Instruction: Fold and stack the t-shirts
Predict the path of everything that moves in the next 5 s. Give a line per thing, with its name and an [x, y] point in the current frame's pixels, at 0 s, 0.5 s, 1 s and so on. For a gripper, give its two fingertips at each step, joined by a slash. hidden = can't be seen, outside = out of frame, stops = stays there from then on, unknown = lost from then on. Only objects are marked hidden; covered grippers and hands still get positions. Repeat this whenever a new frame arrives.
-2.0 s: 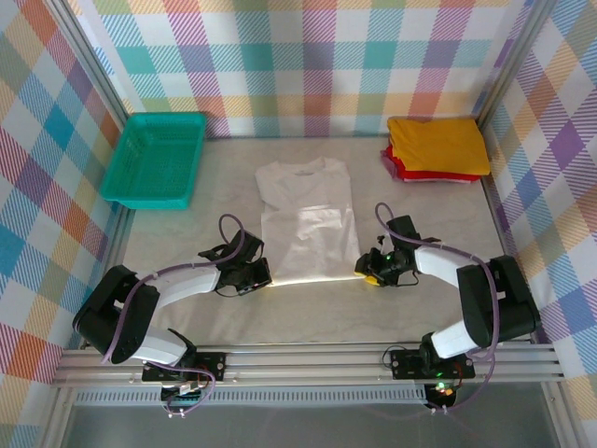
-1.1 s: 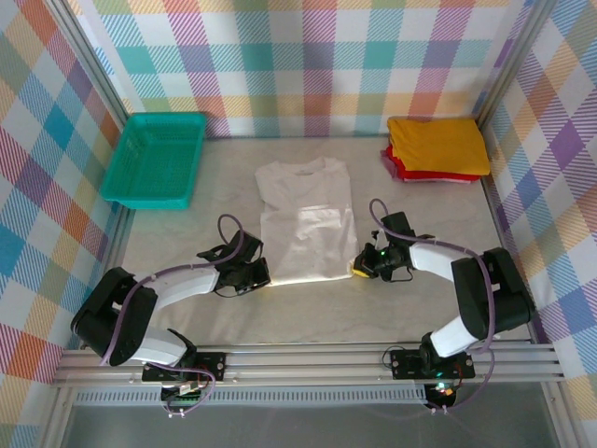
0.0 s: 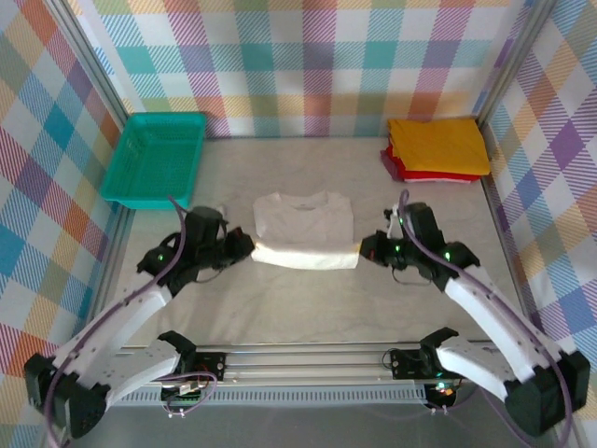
white t-shirt: [304, 231] [303, 222] [305, 214] [305, 212] [306, 213] [304, 212] [304, 212] [301, 214] stops
robot's left gripper: [252, 245]/[252, 245] [252, 199]/[252, 199] [253, 188]/[254, 188] [241, 174]/[259, 169] [268, 216]/[276, 213] [259, 213]/[268, 210] [262, 221]/[271, 218] [311, 209]/[317, 208] [299, 226]/[307, 224] [261, 218]/[268, 216] [261, 222]/[269, 219]
robot's right gripper: [361, 249]/[361, 249] [353, 192]/[353, 192] [349, 179]/[349, 179] [348, 163]/[357, 167] [332, 222]/[332, 222] [332, 202]/[333, 203] [320, 224]/[320, 224] [327, 217]/[330, 219] [344, 204]/[355, 212] [338, 208]/[349, 217] [325, 211]/[334, 219]

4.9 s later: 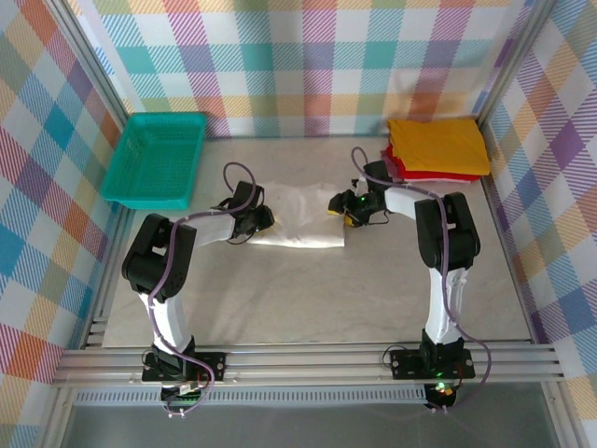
white t-shirt: [298, 216] [298, 215] [321, 184] [345, 153] [377, 136] [399, 126] [416, 121] [429, 117] [434, 120] [438, 127] [442, 133]
robot's left gripper: [261, 222]/[269, 219] [261, 222]/[269, 219] [241, 208]/[257, 201] [226, 211]/[244, 204] [224, 215]/[242, 208] [223, 218]/[241, 212] [219, 219]/[237, 213] [217, 219]/[235, 213] [214, 219]/[232, 213] [208, 217]/[228, 211] [181, 216]/[213, 204]
robot's right gripper: [328, 212]/[339, 219] [324, 215]/[325, 215] [336, 189]/[337, 189] [358, 136]/[359, 136] [388, 123]/[389, 122] [410, 108]/[411, 108] [439, 106]/[440, 106] [457, 102]/[458, 102] [460, 117]/[461, 117] [474, 113]/[496, 114] [448, 142]/[481, 152]

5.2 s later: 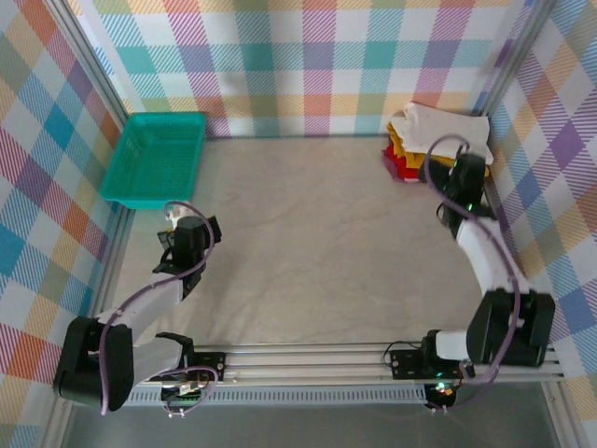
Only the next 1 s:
robot's left gripper: [171, 229]/[205, 219] [173, 229]/[205, 223] [186, 227]/[217, 223]
robot's right gripper: [431, 164]/[464, 178] [404, 221]/[436, 225] [398, 215]/[429, 216]

